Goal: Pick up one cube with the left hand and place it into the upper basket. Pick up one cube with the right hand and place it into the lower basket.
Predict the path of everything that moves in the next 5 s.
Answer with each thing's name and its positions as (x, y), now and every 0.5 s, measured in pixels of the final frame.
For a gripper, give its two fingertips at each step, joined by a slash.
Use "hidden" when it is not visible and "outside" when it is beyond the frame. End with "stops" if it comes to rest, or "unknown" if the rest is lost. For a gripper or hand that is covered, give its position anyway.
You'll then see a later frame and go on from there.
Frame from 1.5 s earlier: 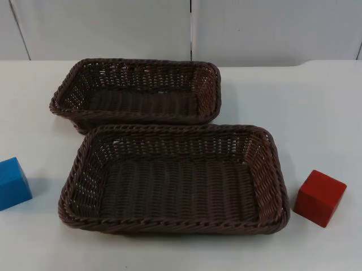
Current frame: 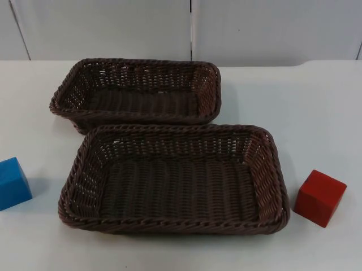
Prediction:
robot's left gripper: outside outside outside/(0, 114) outside/(22, 121) (4, 138)/(64, 118) outside/(41, 130) outside/(36, 150) outside/(35, 150) outside/(38, 151) outside/(38, 151) outside/(41, 159)

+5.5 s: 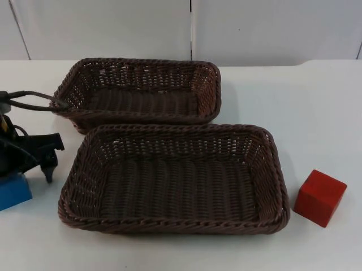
blue cube: (10, 184) (22, 160) (15, 121) (8, 82) (1, 42) (16, 34) (46, 28) (95, 38) (123, 62) (127, 87) (129, 95)
robot's left gripper: outside/(41, 182) (7, 172)/(38, 158) outside/(16, 67) outside outside outside/(16, 21) (33, 27)/(62, 18) (98, 44)/(123, 37) (119, 64)/(142, 63) (122, 92)/(143, 93) (118, 100)/(148, 101)

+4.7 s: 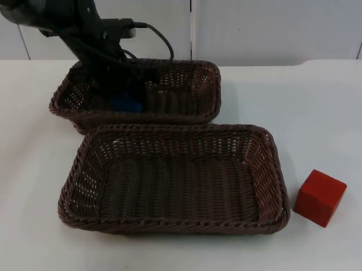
robot's left gripper: (122, 100)/(143, 101) (115, 92)/(150, 92) outside outside outside outside outside outside outside outside outside

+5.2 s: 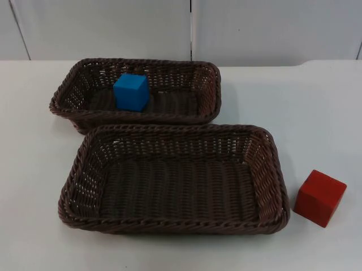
red cube: (320, 198) (320, 198) (320, 198) (320, 198) (320, 198) (323, 195) (331, 186) (341, 164) (356, 106) (349, 105) (310, 100)
robot's right gripper: outside outside outside outside (328, 187)/(348, 154) (311, 212)/(331, 179) (314, 212)/(325, 195) (340, 174)/(349, 156) (355, 117)/outside (355, 118)/outside (333, 106)/(353, 95)

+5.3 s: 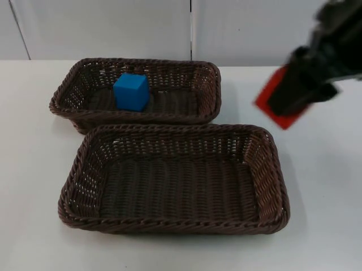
red cube: (286, 97) (188, 137) (169, 172) (170, 182) stops
robot's right gripper: (285, 106)/(304, 92) (166, 148)/(182, 129) (156, 181)/(173, 163) (155, 198)/(178, 173) (149, 115)/(177, 92) (150, 38)/(183, 18) (148, 32)/(182, 14) (151, 39)/(185, 21) (173, 32)/(208, 12) (263, 65)/(295, 36) outside

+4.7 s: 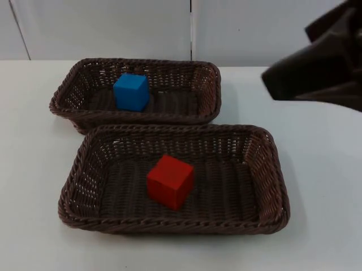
robot's right gripper: (293, 70)/(325, 37) outside outside outside outside outside outside outside stops

